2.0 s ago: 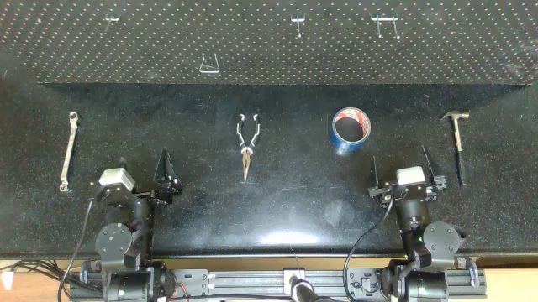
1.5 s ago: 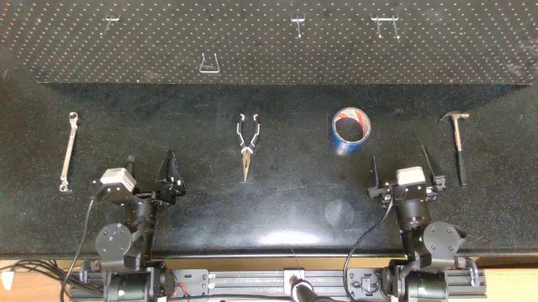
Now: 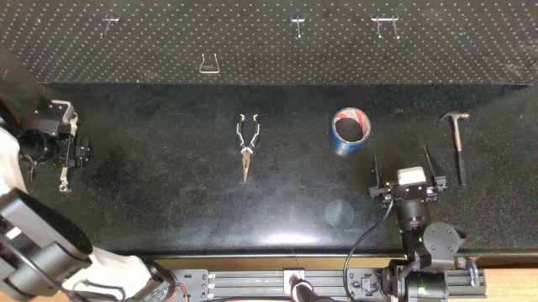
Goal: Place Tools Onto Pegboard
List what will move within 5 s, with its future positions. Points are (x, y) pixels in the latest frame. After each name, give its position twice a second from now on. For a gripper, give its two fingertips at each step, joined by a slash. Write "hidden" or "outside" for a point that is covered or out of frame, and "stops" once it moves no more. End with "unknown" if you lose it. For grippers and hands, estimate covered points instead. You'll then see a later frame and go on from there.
silver wrench: (69, 152) (69, 152) (90, 125) (111, 80) (113, 66) (126, 48) stops
left gripper: (52, 154)/(86, 153) (66, 154)/(73, 154) (86, 128)/(93, 128) (110, 91)/(118, 90) (112, 78)/(119, 76) (163, 139)/(203, 142) (200, 135)/(231, 137) (237, 132)/(259, 132) (213, 100)/(233, 101) (188, 68)/(207, 70) (184, 53)/(203, 54)

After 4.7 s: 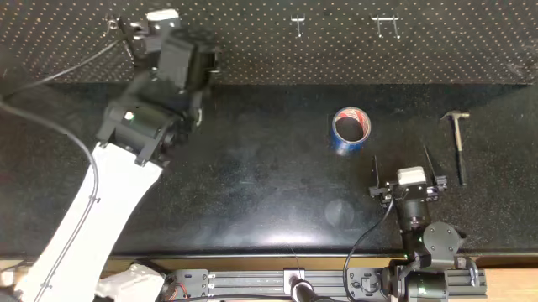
blue tape roll: (350, 131) (350, 131) (350, 131) (350, 131) (350, 131) (350, 131) (350, 131) (345, 123) (323, 81) (301, 39) (287, 26)
left gripper: (178, 55)/(197, 58) (188, 51)/(207, 52) (192, 52)/(219, 49) (172, 83)/(215, 80) (132, 149)/(178, 150) (144, 153)/(189, 155) stops
right gripper: (375, 155)/(425, 146) (375, 155)/(425, 146) (375, 155)/(425, 146) (375, 155)/(425, 146) (375, 155)/(425, 146) (369, 150)/(411, 141) (343, 130)/(353, 122) (322, 123)/(337, 120) (302, 82)/(314, 80) (283, 41)/(291, 39) (271, 26)/(278, 23)

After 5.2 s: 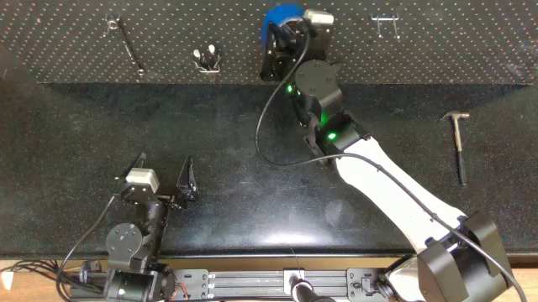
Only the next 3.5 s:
blue tape roll: (284, 29) (298, 36) stops
claw hammer: (458, 145) (458, 145) (458, 145) (458, 145) (418, 101) (388, 52) (385, 40) (383, 42)
right gripper: (268, 27)/(275, 23) (277, 68)/(292, 64) (440, 154)/(469, 153) (450, 153)/(465, 152) (414, 120)/(422, 120) (383, 75)/(392, 75) (376, 93)/(397, 91) (369, 149)/(410, 142)

